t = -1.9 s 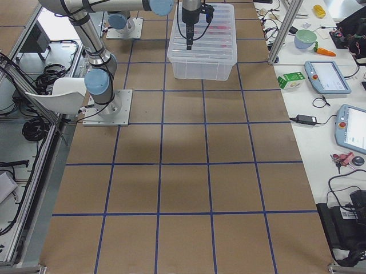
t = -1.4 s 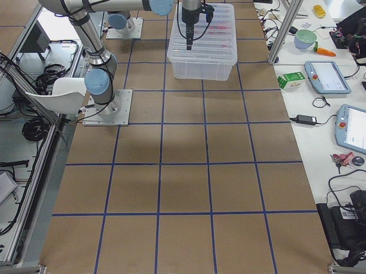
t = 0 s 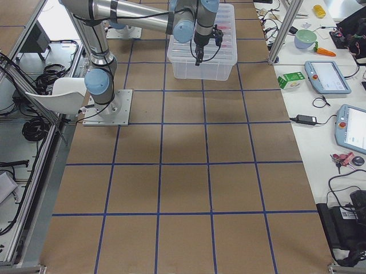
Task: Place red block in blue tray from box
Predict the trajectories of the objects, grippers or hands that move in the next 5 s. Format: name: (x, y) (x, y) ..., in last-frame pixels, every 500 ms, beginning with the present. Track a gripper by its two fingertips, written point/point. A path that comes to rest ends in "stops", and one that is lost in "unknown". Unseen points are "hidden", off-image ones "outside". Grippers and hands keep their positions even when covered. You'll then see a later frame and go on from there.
clear plastic box lid: (203, 32) (203, 32) (203, 32) (203, 32) (203, 32) (203, 35) (204, 38) (204, 41) (204, 44) (204, 47) (204, 49)
robot's right gripper: (197, 53)/(197, 65) (199, 56)/(199, 68) (199, 58)/(199, 70) (199, 59)/(200, 71) (199, 60)/(201, 72) (200, 64)/(203, 76) (202, 67)/(205, 80) (203, 72)/(206, 85) (204, 75)/(208, 88) (204, 79)/(208, 92) (204, 81)/(209, 94)

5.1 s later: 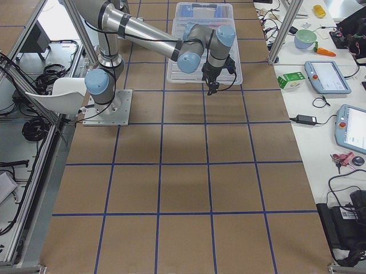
robot's left gripper: outside outside outside outside outside outside/(196, 2) (195, 9)/(195, 16) (195, 14)/(195, 21) (193, 21)/(194, 27) (192, 24)/(192, 31) (192, 26)/(193, 32)
robot's right gripper: (204, 82)/(209, 95) (204, 83)/(210, 96) (204, 85)/(210, 98) (204, 85)/(209, 99) (203, 78)/(208, 91) (199, 67)/(202, 80) (197, 60)/(200, 73) (194, 59)/(197, 72) stops

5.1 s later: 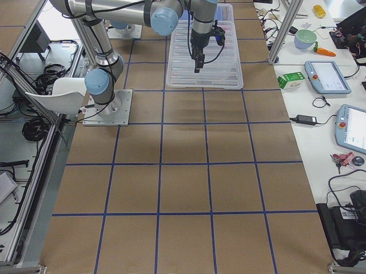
robot's left gripper: (192, 26)/(193, 33) (192, 27)/(192, 34) (191, 30)/(191, 33) (196, 24)/(196, 27) (201, 3)/(201, 6) outside outside (201, 7)/(201, 9) (201, 7)/(201, 10) outside outside
robot's right gripper: (194, 60)/(197, 72) (194, 60)/(196, 73) (192, 61)/(195, 74) (192, 61)/(195, 74) (192, 61)/(194, 74) (192, 61)/(194, 74) (192, 61)/(194, 74) (192, 62)/(195, 75) (196, 67)/(199, 80) (199, 77)/(202, 90) (202, 88)/(205, 102)

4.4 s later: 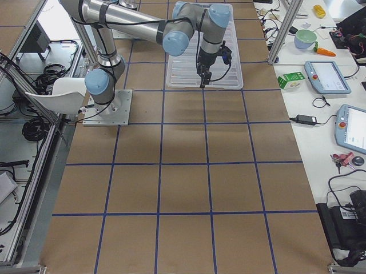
clear plastic box lid: (205, 54) (205, 54) (205, 54) (204, 52) (204, 51) (204, 46) (204, 40) (204, 34) stops
robot's right gripper: (199, 74)/(202, 87) (201, 86)/(204, 100) (203, 93)/(206, 107) (203, 91)/(205, 105) (203, 89)/(205, 103) (203, 81)/(205, 93) (203, 72)/(204, 84) (202, 66)/(203, 78) (201, 64)/(202, 75) (205, 58)/(206, 69) (199, 43)/(200, 54)

